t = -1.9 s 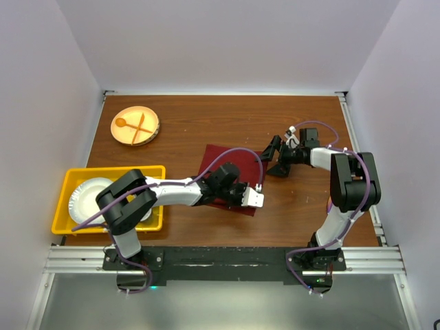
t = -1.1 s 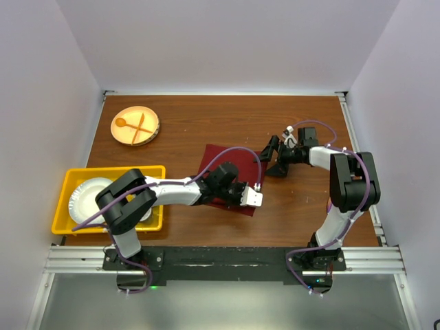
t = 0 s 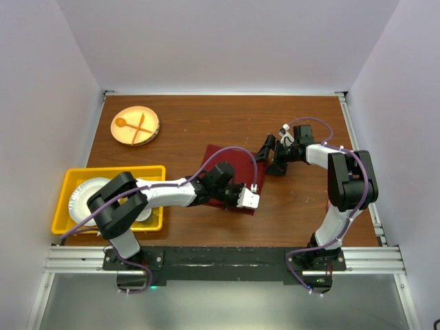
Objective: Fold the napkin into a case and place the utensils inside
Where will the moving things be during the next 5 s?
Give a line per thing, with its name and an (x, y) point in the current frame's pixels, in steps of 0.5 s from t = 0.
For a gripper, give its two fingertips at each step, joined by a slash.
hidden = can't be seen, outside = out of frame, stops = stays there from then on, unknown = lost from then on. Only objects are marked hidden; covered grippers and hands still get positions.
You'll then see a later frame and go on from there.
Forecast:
robot's left gripper: (247, 204)/(247, 204) (247, 205)/(247, 205) (246, 208)/(246, 208) (245, 210)/(245, 210) (244, 205)/(242, 212) (220, 186)/(221, 191) (212, 181)/(213, 185) (209, 181)/(211, 185) (209, 181)/(210, 185) (207, 184)/(208, 187) (207, 184)/(208, 188)
robot's right gripper: (252, 161)/(264, 172) (252, 161)/(264, 172) (252, 162)/(264, 172) (252, 162)/(264, 172) (253, 163)/(266, 172) (256, 161)/(270, 168) (260, 160)/(268, 163) (259, 154)/(267, 157) (261, 154)/(264, 155) (264, 156)/(264, 156) (267, 156)/(267, 156)

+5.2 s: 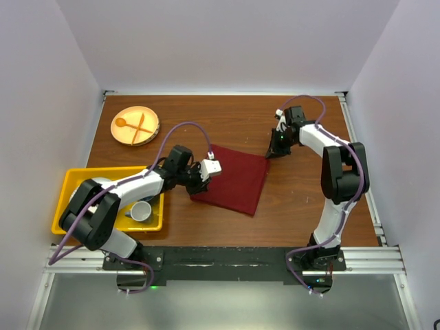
dark red cloth napkin: (231, 179) (231, 179) (231, 179) (231, 179) (231, 179) (232, 180) (233, 180) (234, 179) (235, 178) (237, 175) (240, 173)
robot's left gripper: (206, 185)/(207, 189) (216, 183)/(218, 191) (254, 193)/(256, 199) (255, 189)/(258, 195) (256, 193)/(257, 195) (256, 193)/(256, 193) (257, 196)/(257, 196) (256, 198)/(256, 198) (255, 199)/(257, 206) (218, 182)/(221, 191) (209, 183)/(210, 193)
robot's right gripper: (267, 157)/(267, 157) (267, 155)/(267, 155) (266, 158)/(266, 158) (266, 160)/(266, 160) (266, 160)/(266, 160) (266, 159)/(266, 159) (267, 159)/(267, 159) (269, 160)/(269, 160) (270, 162)/(270, 162) (264, 148)/(270, 148) (263, 146)/(273, 146)

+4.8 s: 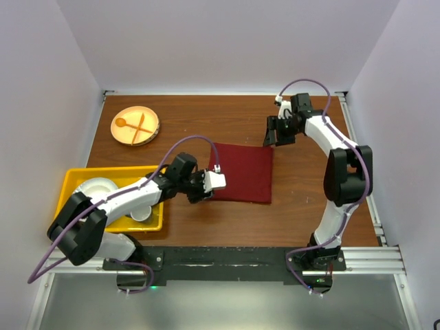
dark red cloth napkin: (240, 173) (240, 173) (240, 171) (239, 172) (239, 172) (239, 171) (238, 171) (237, 171) (235, 174) (232, 183) (229, 189)
robot's left gripper: (207, 187)/(208, 197) (215, 195)/(214, 199) (211, 200)/(211, 205) (215, 135)/(228, 157) (229, 178)/(236, 184) (231, 193)/(237, 190) (224, 194)/(231, 189) (227, 180)/(234, 181) (227, 165)/(236, 167) (221, 181)/(230, 185) (213, 146)/(224, 157)
robot's right gripper: (264, 145)/(275, 145) (259, 172)/(266, 173) (259, 173)/(265, 173) (256, 121)/(273, 115) (239, 166)/(249, 173) (237, 181)/(247, 192) (248, 183)/(254, 192) (249, 155)/(257, 163) (246, 150)/(254, 158) (244, 169)/(250, 174) (260, 155)/(271, 157)

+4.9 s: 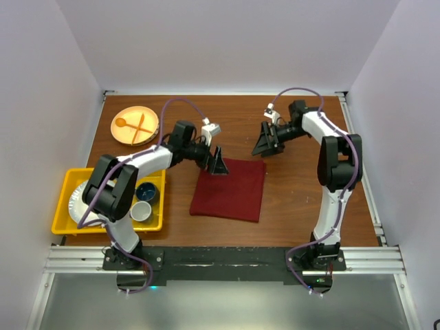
robot's left gripper: (217, 163)/(227, 171) (209, 149)/(216, 156) (199, 146)/(207, 151) (198, 151)/(206, 156) (193, 149)/(202, 153) (191, 145)/(199, 150) (195, 142)/(200, 151) (194, 147)/(198, 157) (195, 150)/(198, 161) (203, 156)/(201, 168) (202, 164)/(201, 165)
robot's right gripper: (252, 154)/(261, 156) (263, 161)/(274, 163) (256, 157)/(263, 159) (262, 162)/(272, 165) (258, 162)/(262, 164) (257, 157)/(257, 157) (253, 157)/(253, 157) (249, 167)/(249, 167) (246, 184)/(246, 184) (246, 190)/(246, 190) (246, 190)/(246, 190)

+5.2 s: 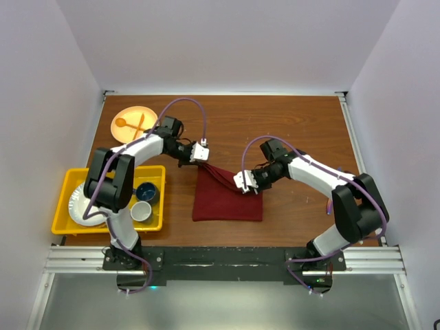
robot's left gripper: (202, 164)/(202, 164) (200, 166)/(199, 172) (201, 153)/(200, 159) (206, 160)/(205, 165) (207, 165)/(207, 165) (208, 173)/(208, 173) (206, 192)/(206, 192) stops
robot's right gripper: (247, 189)/(247, 189) (250, 187)/(250, 187) (250, 187)/(250, 187) (250, 187)/(250, 187) (252, 187)/(252, 187) (255, 187)/(255, 187) (261, 195)/(261, 195) (261, 201)/(261, 201) (259, 196)/(259, 196) (266, 196)/(261, 186) (256, 178)/(257, 171)

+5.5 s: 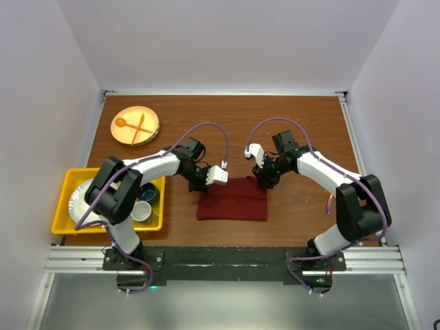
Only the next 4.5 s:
dark red cloth napkin: (232, 199) (232, 199) (231, 197) (228, 191) (227, 186) (227, 181) stops
robot's left gripper: (208, 192)/(208, 192) (208, 192)/(208, 192) (199, 178)/(200, 183) (209, 186)/(210, 187) (211, 167)/(212, 168) (216, 151)/(220, 153) (223, 163)/(226, 162) (220, 164)/(222, 163) (221, 156)/(225, 152) (220, 158)/(225, 151)
robot's right gripper: (258, 186)/(259, 181) (259, 194)/(259, 193) (255, 188)/(255, 187) (250, 181)/(250, 180) (253, 173)/(254, 172) stops

